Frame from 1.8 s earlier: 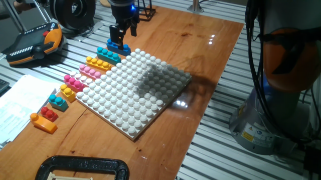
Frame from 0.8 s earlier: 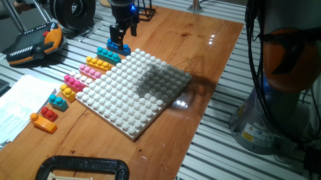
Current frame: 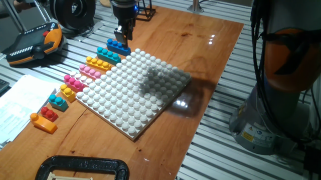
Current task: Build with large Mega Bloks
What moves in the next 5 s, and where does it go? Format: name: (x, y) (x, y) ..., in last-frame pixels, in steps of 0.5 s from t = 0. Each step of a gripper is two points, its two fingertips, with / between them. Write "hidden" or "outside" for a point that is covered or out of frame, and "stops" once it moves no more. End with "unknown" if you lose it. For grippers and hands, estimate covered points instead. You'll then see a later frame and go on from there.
gripper: (127, 45)/(132, 37) (124, 35)/(125, 33) (123, 31)/(123, 31) (123, 32)/(123, 32) (122, 31)/(122, 31) (120, 31)/(120, 31) (119, 31)/(119, 31) (119, 31)/(119, 31) (118, 31)/(118, 31) (113, 30)/(113, 30) (110, 30)/(110, 30)

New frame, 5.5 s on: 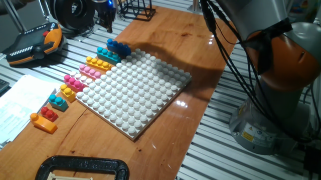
gripper: (110, 30)/(110, 30) (110, 31)/(110, 31) (110, 30)/(110, 30) (113, 30)/(113, 30) (114, 34)/(115, 33) (114, 38)/(117, 35) (114, 39)/(118, 36) (114, 42)/(120, 37) (115, 44)/(121, 39) (116, 46)/(121, 41) (117, 46)/(120, 43)

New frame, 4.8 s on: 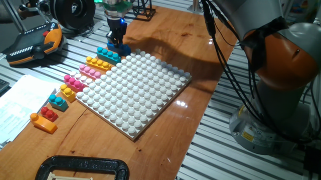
blue four-stud block: (119, 48) (119, 48) (119, 46) (120, 43) (125, 42) (127, 42) (130, 42) (137, 46) (141, 49) (143, 50) (144, 51)
gripper: (116, 46)/(121, 42) (117, 46)/(120, 43) (116, 43)/(119, 41) (117, 38)/(120, 35) (123, 37)/(127, 34) (125, 38)/(129, 36) (125, 38)/(129, 35) (134, 41)/(137, 38) (139, 46)/(143, 43) (141, 47)/(145, 44) (143, 47)/(146, 44)

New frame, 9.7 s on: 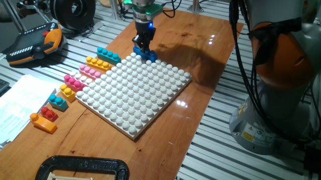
gripper: (143, 52)/(146, 49) (141, 51)/(145, 49) (138, 49)/(142, 46) (138, 49)/(141, 46) (138, 48)/(142, 45) (135, 46)/(141, 41) (132, 45)/(137, 42) (134, 44)/(135, 43) (134, 44)/(134, 44) (134, 44)/(134, 44) (128, 46)/(129, 45)

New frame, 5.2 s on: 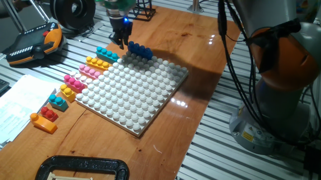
gripper: (124, 47)/(127, 44) (118, 48)/(122, 45) (119, 48)/(122, 44) (118, 48)/(122, 44) (112, 47)/(116, 44) (108, 47)/(112, 43) (105, 49)/(110, 45) (103, 51)/(110, 45) (103, 54)/(110, 49) (105, 54)/(108, 51) (106, 50)/(109, 48)

